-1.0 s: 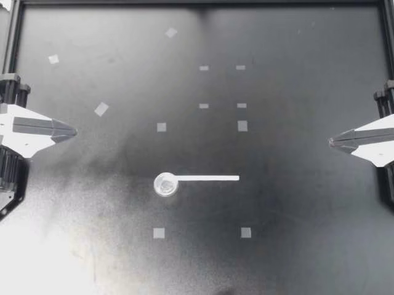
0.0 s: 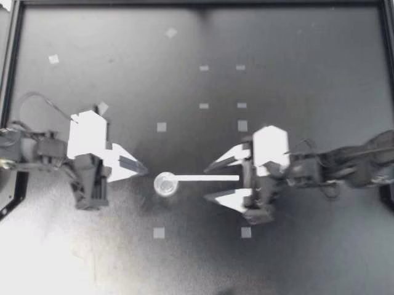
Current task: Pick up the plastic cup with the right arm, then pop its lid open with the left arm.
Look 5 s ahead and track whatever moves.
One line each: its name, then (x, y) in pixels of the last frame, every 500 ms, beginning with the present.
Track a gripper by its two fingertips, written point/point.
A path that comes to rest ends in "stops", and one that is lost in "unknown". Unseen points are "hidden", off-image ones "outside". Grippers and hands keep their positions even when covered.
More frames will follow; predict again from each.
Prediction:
clear plastic cup: (166, 184) (166, 184) (166, 184) (166, 185) (166, 188) (168, 185) (170, 185) (178, 183) (188, 176) (193, 177) (191, 180)
clear round plastic lid: (166, 184) (166, 184) (166, 184) (165, 184) (162, 187) (162, 184) (164, 184) (173, 182) (187, 175) (192, 173) (193, 166)
robot's left gripper: (140, 168)/(140, 168) (150, 180)/(150, 180) (154, 181)/(154, 181) (155, 181)/(155, 181) (154, 182)/(154, 182) (155, 182)/(155, 182) (154, 180)/(154, 180) (141, 166)/(141, 166) (163, 187)/(163, 187) (162, 183)/(153, 174) (165, 179)/(154, 169)
robot's right gripper: (211, 201)/(211, 164) (185, 205)/(189, 170) (178, 200)/(183, 166) (177, 200)/(182, 165) (175, 201)/(180, 167) (172, 201)/(177, 168) (173, 193)/(176, 175) (184, 193)/(182, 174) (197, 184)/(194, 166) (200, 191)/(196, 173) (188, 191)/(185, 174)

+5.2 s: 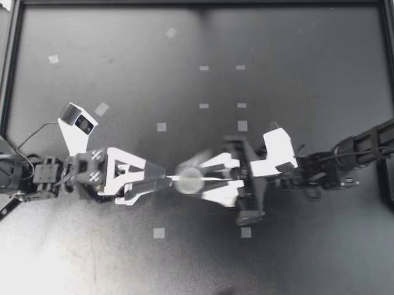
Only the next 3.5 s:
clear plastic cup: (190, 181) (194, 179) (191, 173) (188, 176) stops
clear round plastic lid: (193, 163) (231, 78) stops
robot's left gripper: (164, 181)/(152, 171) (154, 162)/(147, 181) (158, 158)/(156, 200) stops

